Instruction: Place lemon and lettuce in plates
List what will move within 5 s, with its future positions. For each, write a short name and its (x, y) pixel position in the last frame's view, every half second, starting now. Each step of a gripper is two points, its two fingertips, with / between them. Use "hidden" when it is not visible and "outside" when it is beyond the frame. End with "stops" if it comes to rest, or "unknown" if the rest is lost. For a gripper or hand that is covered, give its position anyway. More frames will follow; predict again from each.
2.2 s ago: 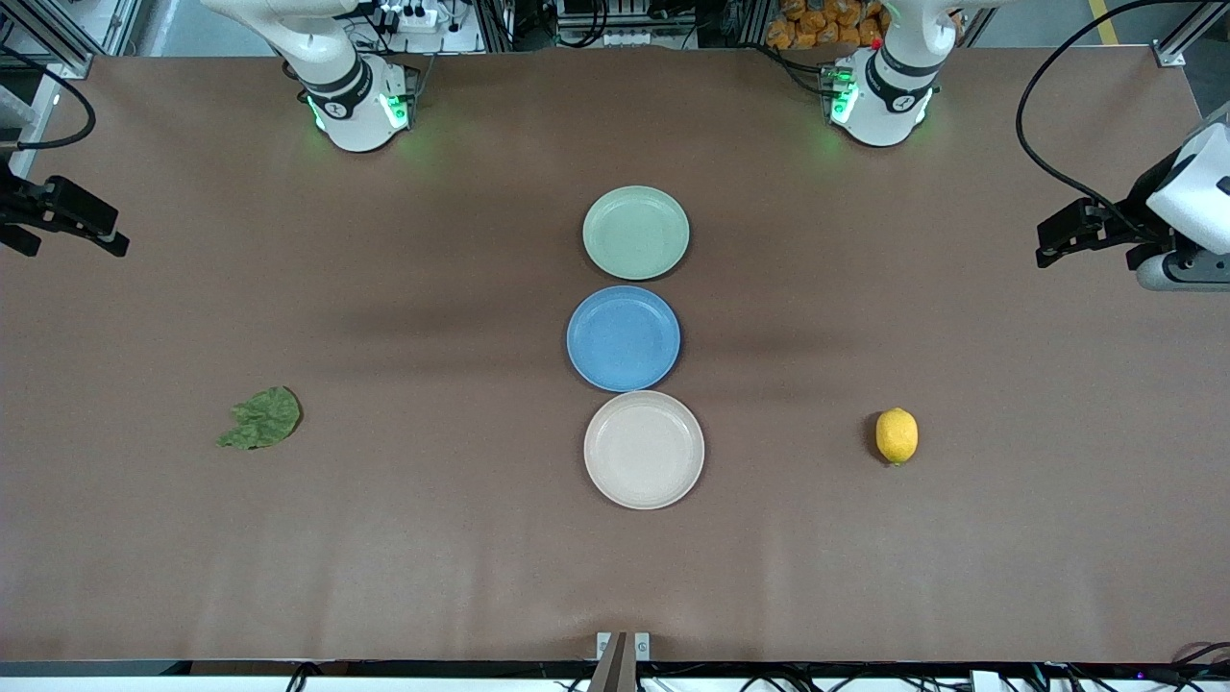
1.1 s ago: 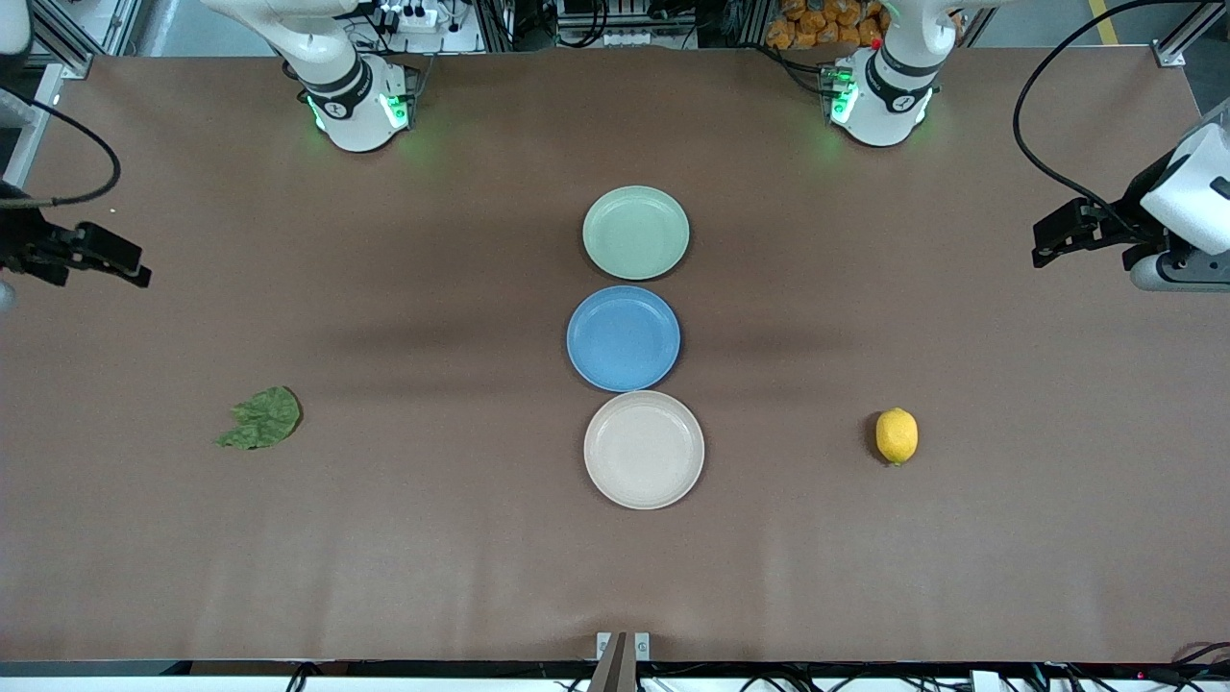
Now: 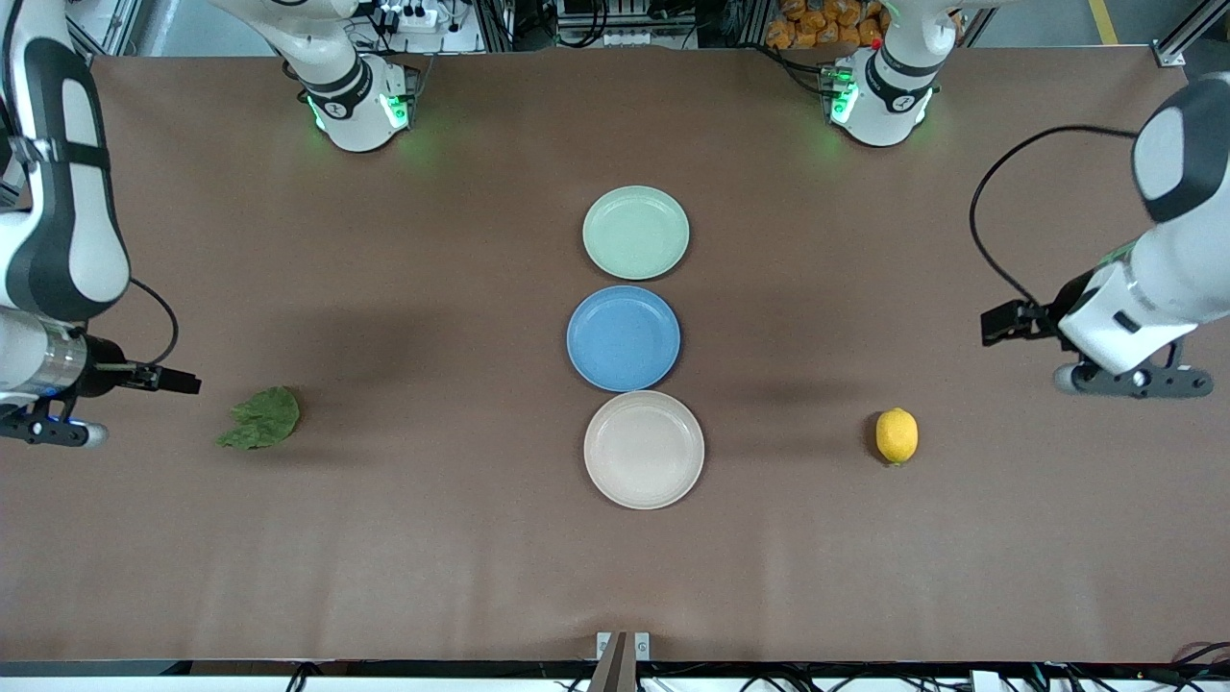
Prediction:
green lettuce leaf: (263, 417) (263, 417) (263, 417) (263, 417) (263, 417) (262, 418) (260, 420) (265, 411) (273, 398) (298, 383) (370, 349)
yellow lemon: (896, 436) (896, 436) (896, 436) (896, 436) (896, 436) (896, 436) (896, 436) (896, 438) (896, 439) (884, 445) (819, 447)
robot's left gripper: (986, 338)/(1059, 340) (950, 394)/(1015, 397) (915, 428)/(973, 431) (888, 436)/(942, 438) (868, 436)/(920, 439) (859, 433)/(909, 436) (857, 435)/(906, 438) (865, 437)/(903, 440) (868, 437)/(899, 439) (860, 448)/(892, 452) (803, 453)/(836, 454)
robot's right gripper: (138, 377)/(195, 386) (174, 402)/(226, 410) (207, 406)/(255, 414) (219, 412)/(266, 420) (222, 415)/(269, 422) (230, 418)/(273, 424) (254, 426)/(262, 428) (257, 426)/(258, 426) (249, 410)/(251, 411) (291, 388)/(293, 388) (367, 355)/(369, 356)

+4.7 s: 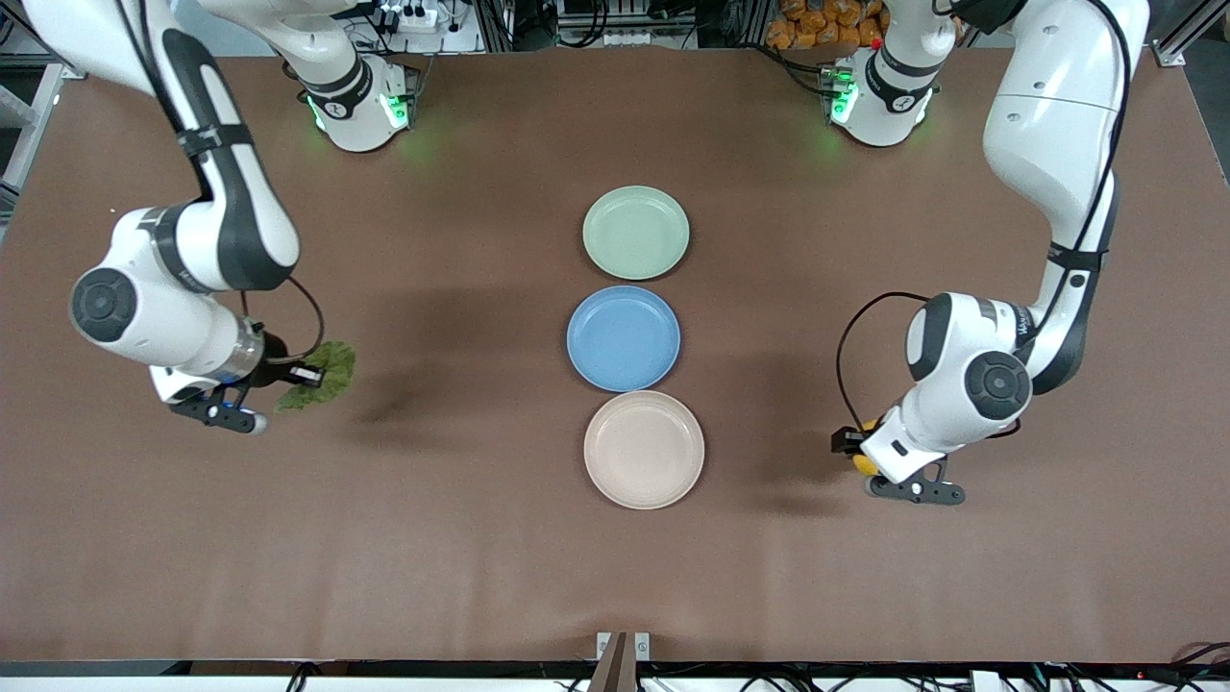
green lettuce leaf: (319, 377) (393, 337) (492, 279) (529, 251) (567, 227) (603, 219) (625, 229) stops
yellow lemon: (871, 450) (796, 446) (745, 440) (697, 444) (663, 445) (656, 441) (650, 441) (650, 445) stops
robot's left gripper: (847, 453)/(880, 456) (775, 450)/(809, 450) (720, 445)/(754, 445) (668, 451)/(701, 451) (641, 458)/(672, 458) (633, 452)/(664, 452) (626, 451)/(656, 452) (628, 454)/(659, 456) (622, 454)/(670, 457) (634, 457)/(686, 459) (669, 451)/(724, 451)
robot's right gripper: (314, 381)/(316, 381) (389, 340)/(390, 341) (491, 282)/(493, 283) (536, 247)/(538, 248) (554, 231)/(556, 232) (597, 222)/(599, 223) (620, 222)/(631, 227) (599, 222)/(641, 244) (522, 283)/(569, 304) (404, 350)/(454, 369) (272, 382)/(323, 396)

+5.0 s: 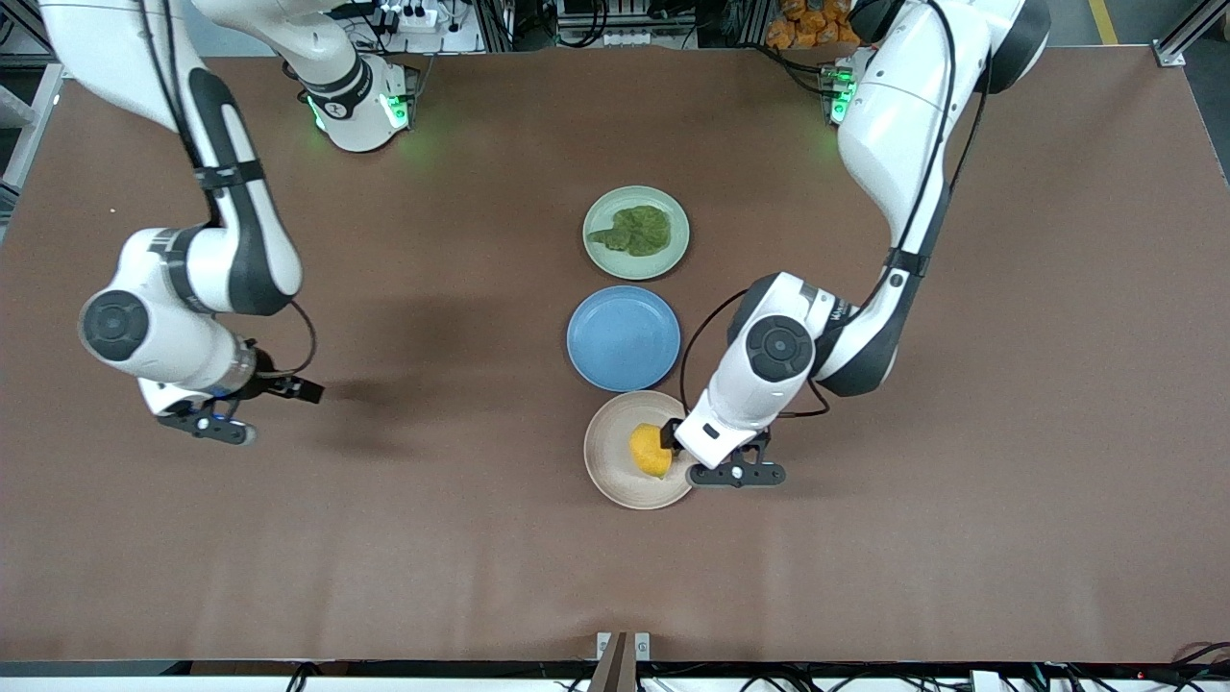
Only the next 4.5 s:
robot's left gripper: (674, 451)/(729, 450) (743, 455)/(800, 456) (842, 464)/(901, 467) (893, 463)/(952, 463) (929, 419)/(990, 417) (957, 342)/(1021, 342) (987, 282)/(1059, 284) (1017, 257)/(1096, 260) (1018, 250)/(1098, 254) (1029, 249)/(1111, 253)
robot's right gripper: (263, 382)/(314, 396) (250, 378)/(301, 390) (260, 349)/(312, 360) (262, 325)/(314, 332) (231, 321)/(287, 326) (182, 306)/(244, 310) (113, 266)/(186, 265) (65, 237)/(146, 235) (49, 214)/(133, 212) (51, 207)/(134, 204)

